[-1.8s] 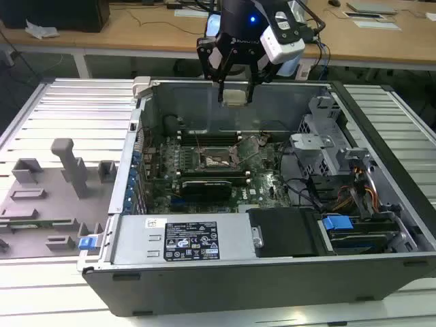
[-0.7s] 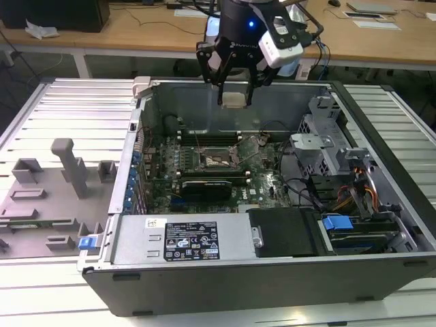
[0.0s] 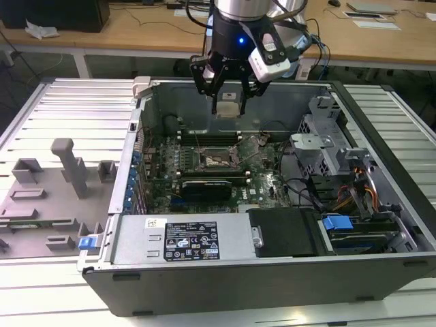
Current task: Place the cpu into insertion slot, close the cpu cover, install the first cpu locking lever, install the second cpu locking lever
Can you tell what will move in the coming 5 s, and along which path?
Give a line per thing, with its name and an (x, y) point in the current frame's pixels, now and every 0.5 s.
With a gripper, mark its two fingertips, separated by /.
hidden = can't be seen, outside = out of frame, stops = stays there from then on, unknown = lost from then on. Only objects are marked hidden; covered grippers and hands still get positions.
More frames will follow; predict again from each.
silver square CPU: (228, 110) (227, 114) (227, 117) (227, 118) (227, 119) (228, 119) (228, 120) (228, 121) (228, 122) (228, 125) (229, 127)
gripper: (239, 112)/(216, 112) (238, 116)/(215, 116) (239, 120)/(216, 118) (239, 121)/(217, 118) (240, 122)/(217, 118) (240, 123)/(218, 118) (241, 125)/(220, 117) (241, 126)/(221, 118) (241, 129)/(222, 118) (240, 131)/(224, 120) (240, 134)/(225, 122)

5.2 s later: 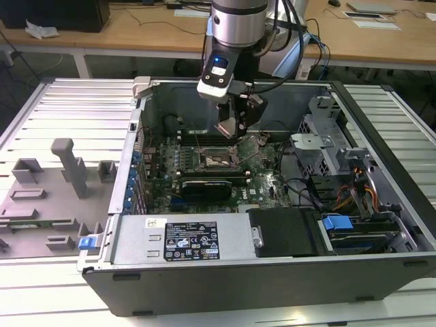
silver square CPU: (229, 128) (229, 130) (229, 132) (229, 134) (229, 135) (229, 137) (228, 138) (225, 141) (223, 143) (221, 146) (221, 147)
gripper: (239, 134)/(225, 122) (238, 138)/(227, 124) (238, 139)/(228, 126) (237, 141)/(229, 127) (236, 143)/(230, 128) (235, 145)/(231, 130) (232, 147)/(229, 132) (229, 149)/(226, 134) (227, 152)/(224, 138) (225, 155)/(223, 140) (224, 155)/(221, 141)

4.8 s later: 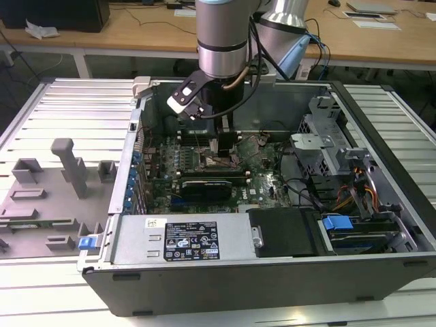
silver square CPU: (221, 146) (220, 148) (220, 149) (219, 151) (219, 151) (219, 152) (218, 153) stops
gripper: (224, 155)/(222, 141) (223, 156)/(221, 141) (223, 158)/(221, 144) (222, 158)/(220, 144) (221, 159)/(219, 145) (220, 160)/(218, 146) (220, 161)/(218, 147) (219, 162)/(218, 148) stops

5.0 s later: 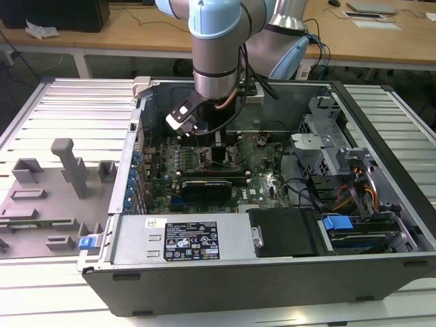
gripper: (218, 165)/(217, 151) (218, 165)/(217, 151) (218, 166)/(217, 150) (219, 163)/(217, 146) (219, 159)/(218, 142) (219, 158)/(218, 144) (218, 153)/(218, 150) (218, 151)/(218, 151) (219, 146)/(219, 145) (220, 138)/(220, 138) (220, 136)/(220, 136)

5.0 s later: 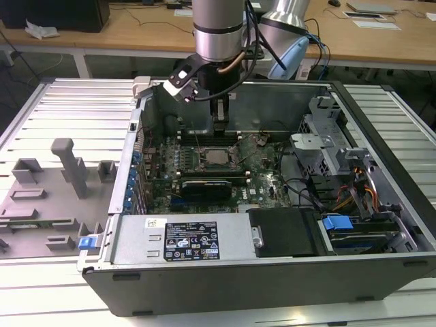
gripper: (220, 136)/(220, 136) (220, 136)/(220, 136) (220, 136)/(220, 136) (220, 135)/(220, 135) (228, 135)/(228, 135) (237, 135)/(237, 135) (252, 135)/(252, 135) (263, 135)/(263, 135) (265, 137)/(265, 136) (264, 141)/(264, 140) (263, 143)/(263, 143)

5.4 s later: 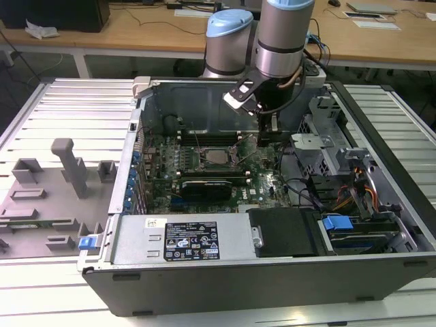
metal CPU socket cover: (247, 149) (243, 149) (240, 148) (237, 147) (234, 147) (230, 148) (225, 151) (221, 155) stops
gripper: (263, 145)/(263, 144) (257, 145)/(257, 145) (253, 145)/(253, 145) (247, 145)/(247, 145) (241, 145)/(241, 145) (238, 145)/(238, 145) (233, 145)/(233, 145) (227, 146)/(227, 145) (226, 147)/(226, 147) (221, 148)/(221, 148) (220, 148)/(220, 148)

